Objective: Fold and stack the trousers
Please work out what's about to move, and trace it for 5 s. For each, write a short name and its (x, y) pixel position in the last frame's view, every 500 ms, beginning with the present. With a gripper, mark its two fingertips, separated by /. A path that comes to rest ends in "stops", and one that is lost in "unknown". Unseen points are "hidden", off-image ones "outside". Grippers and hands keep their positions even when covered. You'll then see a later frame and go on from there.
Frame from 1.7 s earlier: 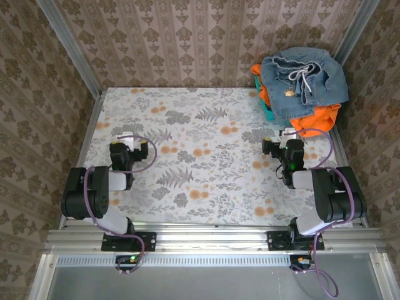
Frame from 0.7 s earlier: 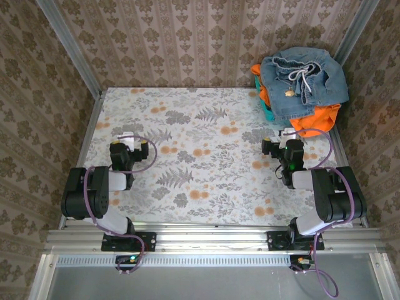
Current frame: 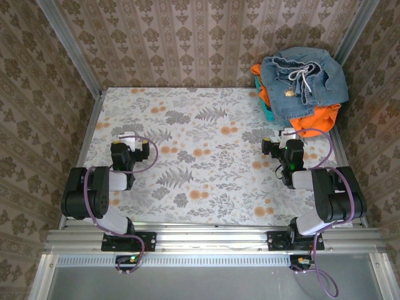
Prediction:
blue denim trousers: (303, 82) (303, 82) (303, 82) (303, 82) (303, 82) (303, 83) (300, 84) (280, 86) (195, 145) (200, 163) (200, 163)
robot's left gripper: (122, 141)/(144, 142) (122, 141)/(143, 142) (101, 112)/(128, 109) (112, 140)/(127, 129) (133, 142)/(146, 132) (141, 139)/(152, 130) (146, 130)/(156, 123) (143, 131)/(154, 125) (131, 125)/(143, 119) (127, 130)/(140, 124) (156, 134)/(173, 133)
robot's right gripper: (267, 138)/(289, 138) (267, 139)/(288, 139) (268, 87)/(294, 92) (279, 85)/(301, 96) (294, 72)/(313, 86) (301, 81)/(308, 84) (288, 81)/(290, 81) (253, 80)/(255, 80) (198, 128)/(200, 127) (181, 136)/(190, 134) (213, 123)/(230, 123)

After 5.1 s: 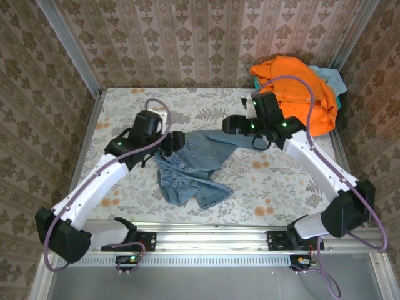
blue denim trousers: (200, 163) (199, 161) (198, 162) (181, 155) (175, 152) (175, 153) (175, 154) (174, 156) (179, 154) (179, 134) (177, 135)
robot's left gripper: (164, 136)/(181, 137) (180, 155)/(196, 167) (182, 153)/(185, 156) (145, 117)/(145, 117) (120, 114)/(120, 114) (121, 119)/(121, 119) (117, 118)/(117, 118) (103, 118)/(103, 118) (105, 121)/(105, 121) (119, 95)/(121, 94) (120, 113)/(141, 106)
robot's right gripper: (224, 125)/(241, 126) (241, 151)/(258, 154) (239, 151)/(254, 154) (239, 150)/(253, 154) (217, 162)/(232, 162) (181, 167)/(195, 161) (187, 163)/(187, 163) (234, 143)/(235, 143) (259, 136)/(260, 136) (236, 89)/(245, 90) (237, 125)/(251, 126)

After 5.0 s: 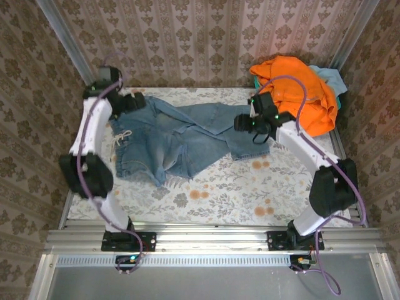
blue denim trousers: (177, 135) (177, 135) (177, 135) (170, 153) (170, 154) (177, 146) (178, 144) (177, 145) (177, 145) (177, 145) (183, 141)
robot's left gripper: (120, 113)/(141, 105) (136, 169)/(156, 161) (137, 173)/(138, 172) (95, 160)/(96, 159) (99, 169)/(100, 168) (100, 165)/(100, 164) (99, 163)/(101, 160) (97, 165)/(103, 154) (103, 161)/(103, 161) stops
robot's right gripper: (238, 124)/(252, 125) (229, 157)/(244, 155) (235, 157)/(236, 157) (251, 128)/(251, 128) (264, 109)/(265, 109) (280, 77)/(281, 78) (254, 103)/(270, 107) (248, 164)/(264, 166) (249, 171)/(250, 171) (248, 164)/(260, 168) (250, 172)/(250, 173)

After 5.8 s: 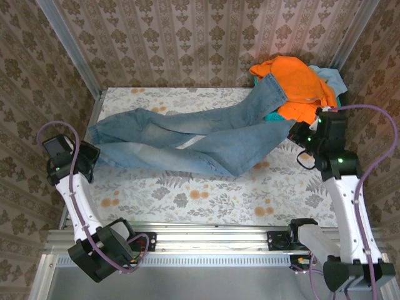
blue denim trousers: (193, 136) (191, 138) (189, 141) (189, 142) (189, 142) (189, 142) (190, 143) (190, 138) (189, 134) stops
robot's left gripper: (96, 151)/(96, 150) (96, 149)/(96, 148) (102, 138)/(102, 137) (104, 142)/(104, 142) (105, 146)/(105, 146) (105, 147)/(105, 146) (106, 148)/(106, 148) (106, 133)/(107, 133) (112, 122)/(112, 122) (112, 119)/(112, 119) (111, 117)/(112, 117)
robot's right gripper: (294, 127)/(295, 127) (285, 131)/(286, 132) (258, 115)/(270, 127) (251, 157)/(259, 163) (257, 161)/(260, 163) (260, 160)/(260, 160) (273, 160)/(274, 160) (262, 127)/(263, 128) (253, 113)/(263, 121) (262, 158)/(273, 164) (262, 159)/(262, 159)

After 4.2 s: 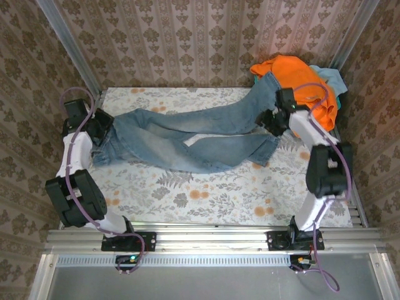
blue denim trousers: (188, 133) (188, 133) (188, 133) (194, 125) (194, 144) (194, 152) (194, 156) (194, 160) stops
robot's left gripper: (112, 120)/(112, 119) (112, 117)/(112, 116) (110, 119)/(110, 118) (96, 123)/(96, 122) (119, 160)/(122, 155) (115, 164)/(124, 152) (108, 141)/(117, 128) (115, 136)/(124, 124) (148, 145)/(158, 136) (143, 169)/(150, 159) (128, 169)/(131, 162)
robot's right gripper: (258, 123)/(268, 130) (261, 160)/(271, 166) (267, 153)/(268, 153) (309, 144)/(309, 144) (315, 162)/(320, 170) (249, 145)/(251, 146) (214, 176)/(215, 176) (240, 189)/(240, 189) (238, 160)/(239, 160) (245, 163)/(246, 163) (250, 156)/(251, 157)

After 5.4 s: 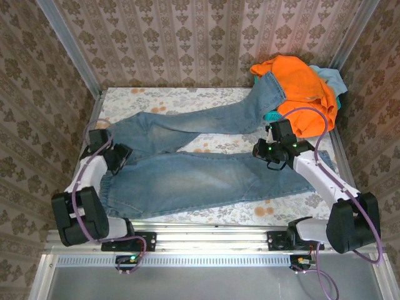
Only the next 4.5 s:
robot's left gripper: (125, 160)/(130, 152) (165, 137)/(175, 134) (178, 152)/(183, 151) (166, 156)/(166, 156) (143, 155)/(143, 154) (145, 153)/(145, 153) (151, 160)/(162, 155) (141, 175)/(152, 166) (131, 166)/(140, 156) (125, 163)/(134, 151)
robot's right gripper: (255, 151)/(256, 151) (250, 144)/(256, 147) (247, 121)/(259, 127) (251, 122)/(253, 124) (247, 136)/(248, 136) (265, 149)/(271, 153) (268, 140)/(278, 147) (249, 169)/(257, 172) (248, 188)/(255, 192) (251, 149)/(263, 154)

